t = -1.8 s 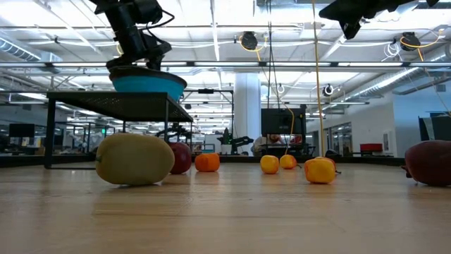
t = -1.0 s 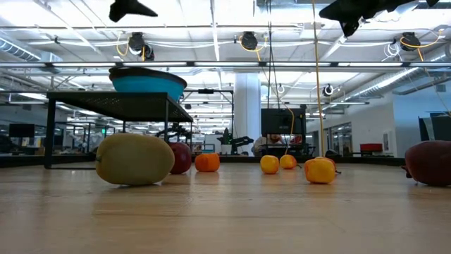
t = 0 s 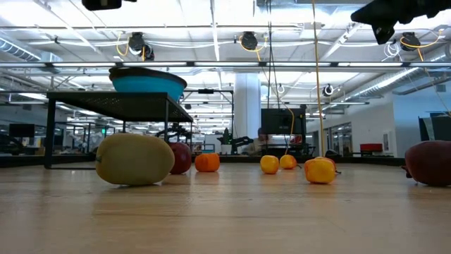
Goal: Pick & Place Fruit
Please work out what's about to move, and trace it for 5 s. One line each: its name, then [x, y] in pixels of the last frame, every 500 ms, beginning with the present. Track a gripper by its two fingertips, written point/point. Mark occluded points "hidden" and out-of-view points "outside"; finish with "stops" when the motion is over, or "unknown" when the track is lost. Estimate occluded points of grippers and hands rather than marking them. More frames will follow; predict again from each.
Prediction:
yellow mango: [135, 159] [135, 159] [135, 159] [135, 159] [135, 159] [135, 159] [135, 159] [151, 121] [178, 65] hidden hidden
robot's left gripper: [133, 3]/outside [116, 50]/[136, 3] [141, 92]/[179, 46] [153, 105]/[181, 79] [148, 122]/[173, 104] [124, 183]/[147, 181] [121, 189]/[144, 188] [119, 185]/[134, 183] outside outside outside
robot's right gripper: [350, 18]/[350, 18] [346, 47]/[346, 47] [345, 69]/[345, 69] [341, 60]/[341, 60] stops

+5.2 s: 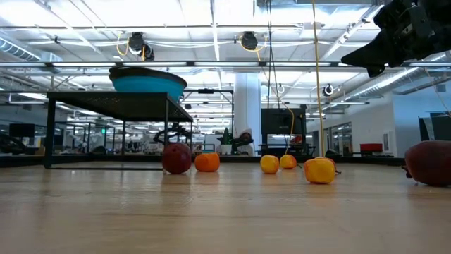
yellow mango: hidden hidden hidden hidden hidden [157, 32] [144, 57] hidden hidden hidden hidden
robot's left gripper: outside outside outside outside outside [158, 45]/[170, 35] [141, 68]/[152, 66] [138, 83]/[145, 82] [137, 86]/[144, 84] [133, 87]/[140, 85] [133, 87]/[141, 84]

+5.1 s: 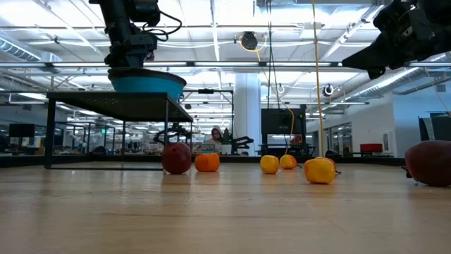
robot's left gripper: [133, 88]/[142, 84] [139, 59]/[152, 50] [162, 9]/outside outside [186, 26]/outside [149, 91]/[196, 74] [152, 123]/[198, 115] [155, 129]/[197, 125] [153, 139]/[195, 138] [146, 151]/[188, 150] [155, 151]/[196, 149]
robot's right gripper: [342, 64]/[342, 64] [342, 64]/[342, 64] [342, 64]/[342, 64] [348, 79]/[348, 79] stops

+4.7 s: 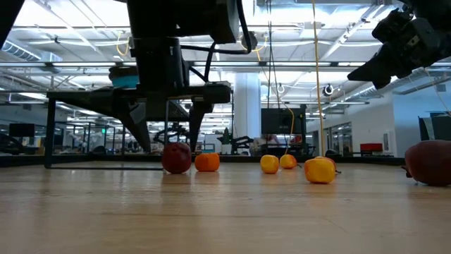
round dark red apple: [176, 158] [176, 158] [176, 158] [176, 158] [175, 158] [176, 144] [183, 86] hidden hidden hidden hidden
robot's left gripper: [147, 151]/[188, 151] [155, 152]/[196, 150] [159, 152]/[192, 152] [157, 162]/[186, 163] [156, 160]/[185, 161] [160, 159]/[180, 160] [174, 60]/[193, 49] outside outside outside outside

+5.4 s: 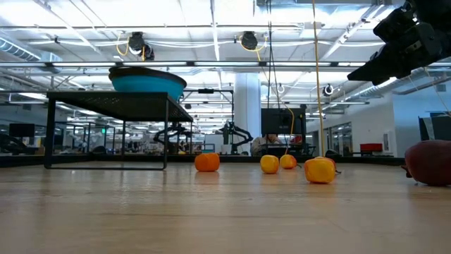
round dark red apple: hidden hidden [202, 7] [178, 32] [160, 61] [156, 73] hidden hidden hidden hidden hidden
robot's left gripper: outside outside [202, 13]/[212, 2] [166, 38]/[176, 37] [156, 64]/[165, 62] [147, 82]/[157, 82] [152, 84]/[161, 83] [151, 90]/[161, 91] [151, 91]/[164, 91] [154, 57]/[169, 54] [181, 12]/outside
robot's right gripper: [348, 78]/[348, 78] [348, 78]/[348, 78] [346, 81]/[346, 81] [345, 83]/[345, 83] [345, 83]/[345, 83] [345, 83]/[345, 83] [345, 83]/[345, 83] [345, 83]/[345, 83] [345, 83]/[345, 83] [339, 66]/[339, 66] [357, 36]/[357, 36]

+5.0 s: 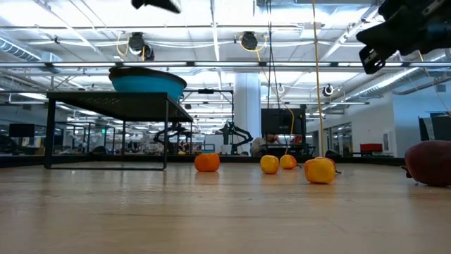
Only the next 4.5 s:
robot's left gripper: [181, 12]/outside [209, 4]/outside [212, 24]/outside [188, 19]/outside [149, 3]/outside [124, 11]/outside [111, 24]/outside [105, 28]/outside [105, 29]/[83, 0] [99, 7]/outside
robot's right gripper: [357, 36]/[357, 36] [376, 22]/[376, 22] [366, 24]/[366, 24] [335, 17]/[335, 17] [317, 9]/[317, 9] [313, 3]/[313, 3] [329, 23]/[329, 23] [387, 55]/[387, 55] [397, 60]/[393, 61] outside/[405, 94]

